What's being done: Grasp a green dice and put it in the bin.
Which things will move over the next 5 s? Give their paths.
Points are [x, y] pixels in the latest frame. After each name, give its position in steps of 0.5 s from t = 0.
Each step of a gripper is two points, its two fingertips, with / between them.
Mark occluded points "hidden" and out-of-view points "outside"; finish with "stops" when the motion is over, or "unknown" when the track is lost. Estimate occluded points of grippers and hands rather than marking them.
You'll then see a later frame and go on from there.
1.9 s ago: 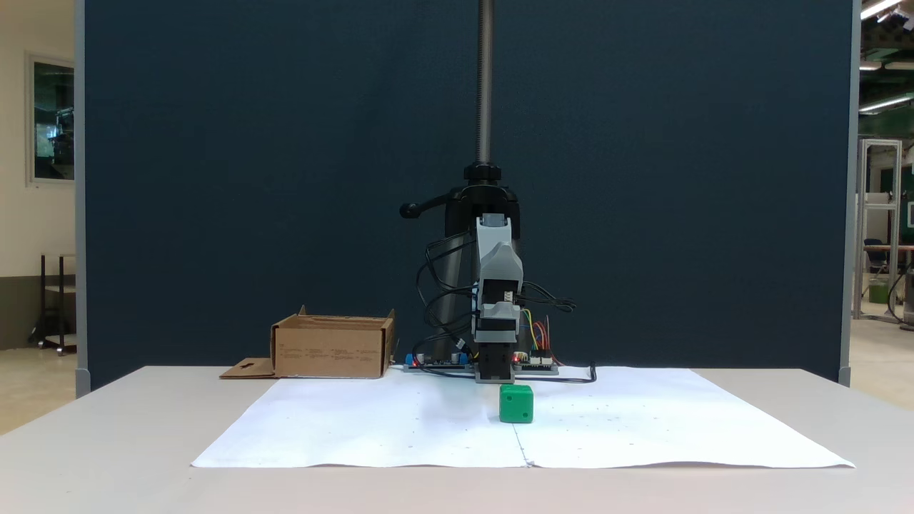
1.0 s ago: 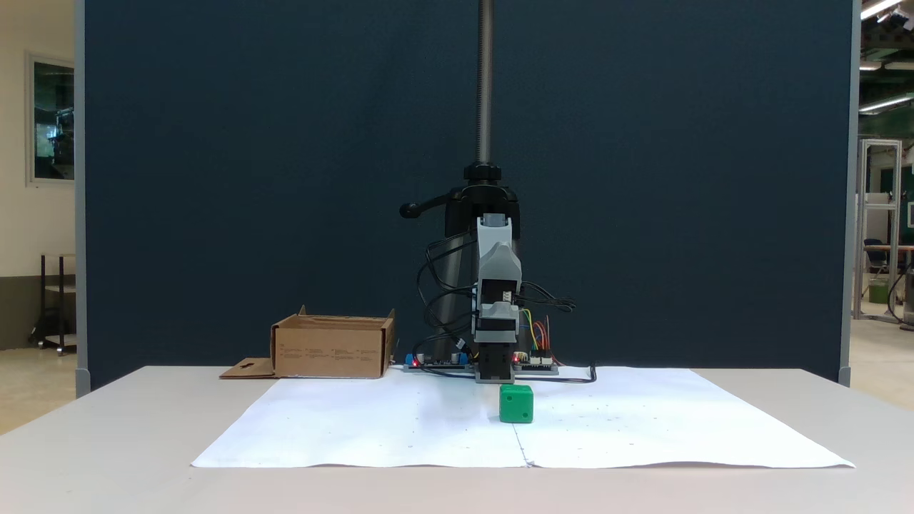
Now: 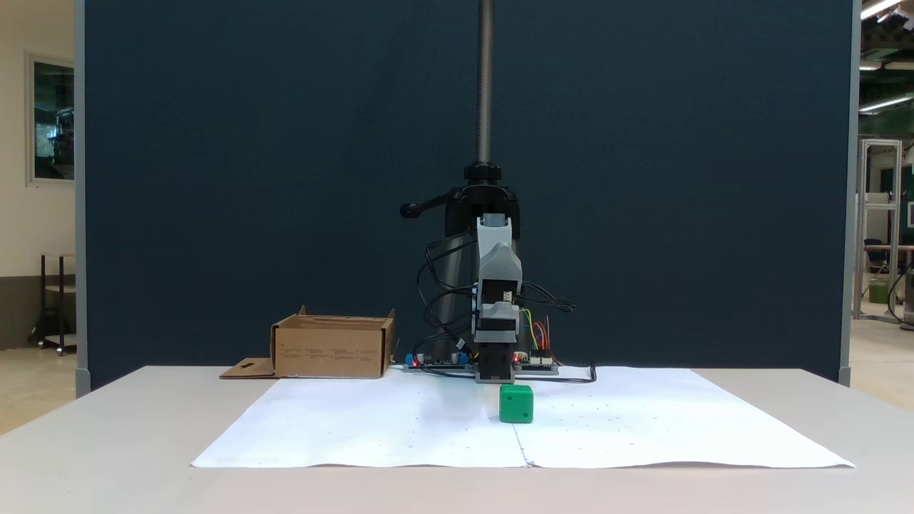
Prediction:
gripper: [504, 236]/[506, 279] [507, 229]/[507, 277] [512, 230]/[511, 272] [507, 293]/[510, 306] [510, 333]/[514, 332] [526, 357]/[524, 349] [528, 366]/[525, 356] [527, 376]/[524, 363] [526, 393]/[523, 381] [526, 386]/[524, 381] [521, 387]/[520, 383]

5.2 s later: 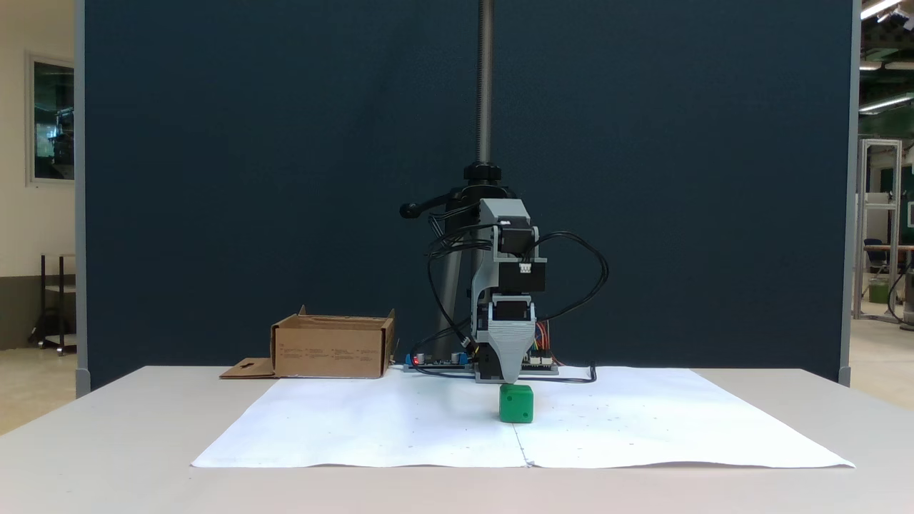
green dice: [517, 404] [517, 404] [517, 404] [517, 404] [517, 404] [513, 404] [447, 361] [344, 287] [313, 260] [346, 294] hidden
gripper: [521, 388]/[520, 384] [520, 408]/[521, 400] [521, 417]/[521, 407] [524, 428]/[523, 416] [525, 427]/[524, 419] [526, 427]/[525, 421] [445, 368]/[455, 378] [314, 263]/[329, 282] [294, 238]/[301, 254] [322, 285]/[336, 295] [306, 286]/[333, 303]

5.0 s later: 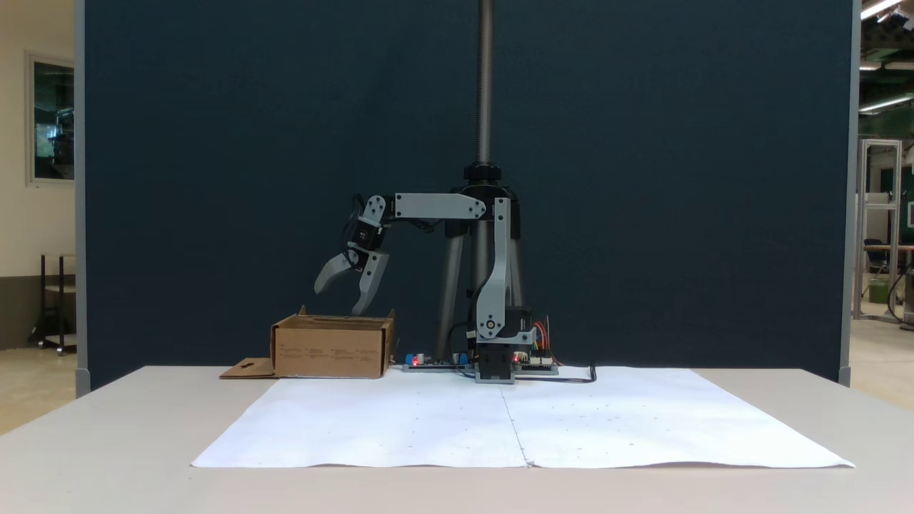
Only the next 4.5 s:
gripper: [306, 286]/[333, 303] [289, 227]/[315, 255] [334, 154]/[355, 199] [479, 276]/[491, 312] [504, 347]/[506, 378] [508, 314]/[509, 356] [509, 266]/[511, 312] [506, 240]/[509, 286] stops

